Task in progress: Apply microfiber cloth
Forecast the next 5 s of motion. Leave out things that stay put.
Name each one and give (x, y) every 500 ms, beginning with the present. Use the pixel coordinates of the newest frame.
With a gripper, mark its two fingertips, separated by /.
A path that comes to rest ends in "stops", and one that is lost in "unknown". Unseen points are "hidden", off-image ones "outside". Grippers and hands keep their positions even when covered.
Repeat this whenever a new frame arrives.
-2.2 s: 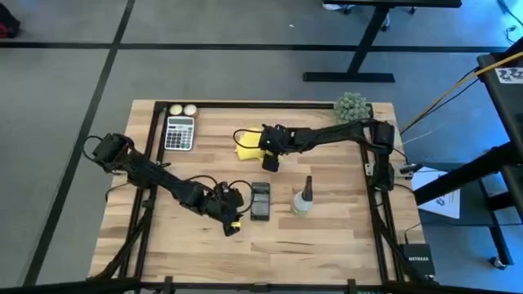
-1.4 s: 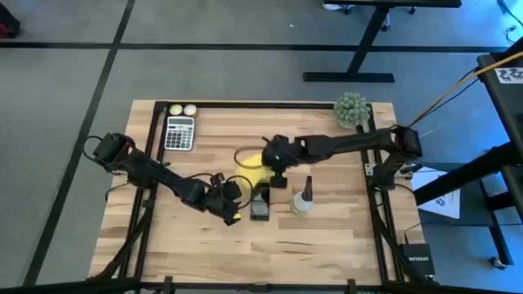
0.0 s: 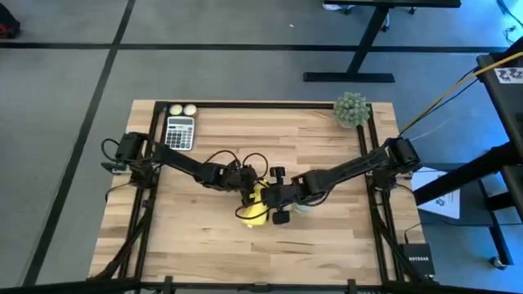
yellow microfiber cloth: (257, 204) (259, 203) (270, 200) (287, 200) (257, 207) (253, 211) (259, 219) (262, 219) (261, 216) (260, 212) (259, 207)
spray bottle with black nozzle: (303, 198) (303, 197) (313, 194) (328, 192) (335, 192) stops
right gripper: (261, 201)/(260, 197) (261, 199)/(260, 195) (271, 200)/(269, 195) (289, 203)/(287, 199) (262, 207)/(261, 203) (258, 209)/(256, 205) (262, 215)/(260, 211) (265, 215)/(263, 211) (265, 211)/(263, 207) (265, 207)/(263, 203) (263, 202)/(261, 198)

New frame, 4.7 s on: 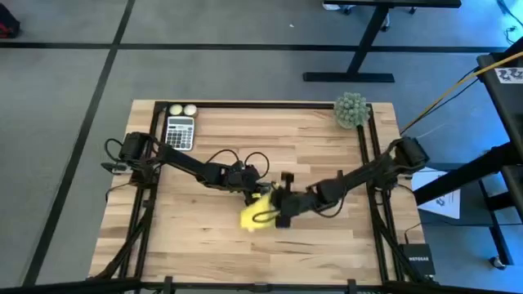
yellow microfiber cloth: (259, 211) (260, 205) (257, 222) (251, 223) (252, 228) (260, 219) (261, 206) (261, 222) (266, 221) stops
left gripper: (257, 194)/(260, 188) (257, 194)/(260, 188) (257, 194)/(260, 188) (257, 194)/(260, 188) (257, 194)/(260, 188) (257, 194)/(260, 188) (257, 195)/(260, 188) (256, 197)/(259, 190) (249, 201)/(252, 194) (247, 210)/(250, 203) (249, 220)/(253, 213)
right gripper: (265, 205)/(263, 201) (262, 200)/(260, 196) (261, 213)/(259, 209) (256, 213)/(255, 209) (257, 217)/(255, 213) (265, 213)/(263, 209) (264, 203)/(262, 199) (263, 213)/(261, 209) (270, 212)/(268, 208) stops

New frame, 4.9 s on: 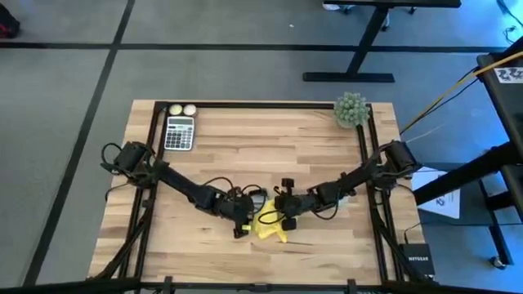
yellow microfiber cloth: (269, 220) (268, 233) (266, 239) (262, 225) (271, 207) (265, 209) (277, 196) (266, 197) (268, 197) (267, 200) (263, 205)
right gripper: (271, 212)/(270, 207) (270, 221)/(268, 217) (268, 225)/(265, 221) (264, 214)/(262, 210) (273, 202)/(271, 198) (268, 204)/(266, 200) (279, 197)/(277, 193) (270, 195)/(268, 190) (272, 195)/(270, 191) (272, 200)/(270, 196) (268, 207)/(266, 203)

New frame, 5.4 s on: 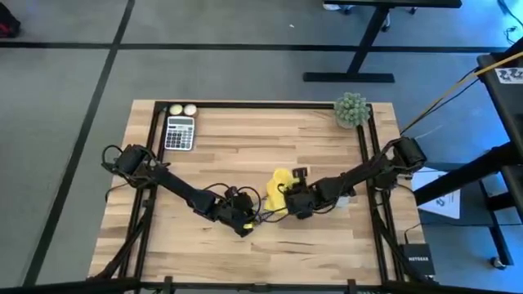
yellow microfiber cloth: (281, 191) (269, 203) (261, 211) (272, 196) (278, 191) (283, 186) (288, 182) (291, 181) (284, 198) (280, 197) (278, 203)
right gripper: (284, 196)/(282, 192) (272, 204)/(270, 200) (264, 211)/(262, 207) (275, 201)/(274, 197) (279, 195)/(278, 191) (284, 192)/(282, 188) (288, 189)/(286, 185) (290, 190)/(288, 185) (285, 202)/(283, 198) (282, 202)/(281, 198) (281, 206)/(279, 202)

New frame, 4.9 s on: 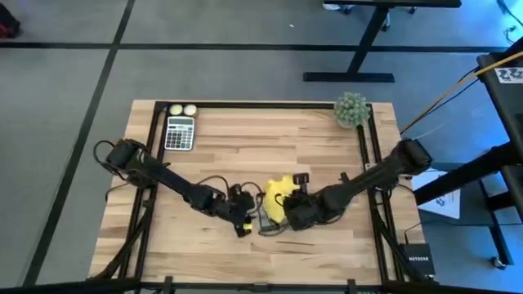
yellow microfiber cloth: (280, 198) (267, 226) (264, 229) (263, 233) (266, 235) (258, 233) (259, 234) (285, 228) (284, 167) (295, 165) (297, 165)
black smartphone: (267, 211) (269, 210) (270, 210) (271, 210) (272, 210) (272, 210) (274, 210) (279, 208) (279, 208) (271, 205) (272, 205)
left gripper: (251, 220)/(254, 213) (261, 210)/(264, 203) (261, 210)/(264, 203) (261, 210)/(265, 203) (261, 210)/(265, 203) (261, 210)/(265, 203) (261, 210)/(265, 203) (261, 210)/(265, 203) (261, 210)/(265, 203) (254, 212)/(257, 205) (255, 215)/(258, 208)
right gripper: (284, 202)/(282, 198) (272, 221)/(270, 217) (269, 224)/(267, 220) (268, 226)/(265, 222) (270, 230)/(268, 226) (263, 227)/(260, 222) (264, 229)/(261, 225) (287, 224)/(284, 220) (288, 174)/(287, 170) (295, 165)/(296, 158) (288, 176)/(290, 165)

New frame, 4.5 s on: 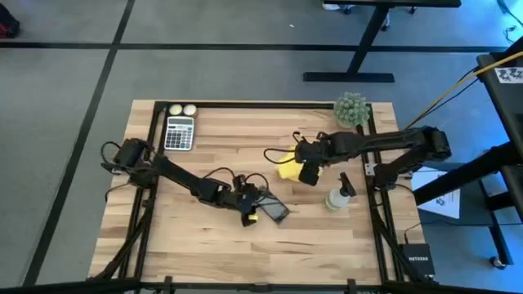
black smartphone: (271, 205) (272, 205) (273, 205) (274, 204) (275, 203) (273, 202) (271, 199) (268, 197) (265, 194) (261, 189) (262, 192)
left gripper: (254, 212)/(257, 205) (255, 215)/(258, 208) (256, 218)/(259, 212) (258, 216)/(261, 210) (261, 215)/(264, 208) (261, 214)/(264, 208) (260, 213)/(264, 206) (254, 211)/(257, 204) (242, 204)/(245, 198) (231, 197)/(234, 191) (228, 189)/(231, 183)
right gripper: (295, 165)/(296, 158) (288, 176)/(290, 165) (281, 186)/(284, 171) (277, 191)/(279, 175) (274, 196)/(275, 180) (271, 196)/(273, 182) (268, 196)/(270, 184) (266, 195)/(268, 185) (264, 193)/(265, 185) (262, 193)/(260, 185) (265, 198)/(260, 191)

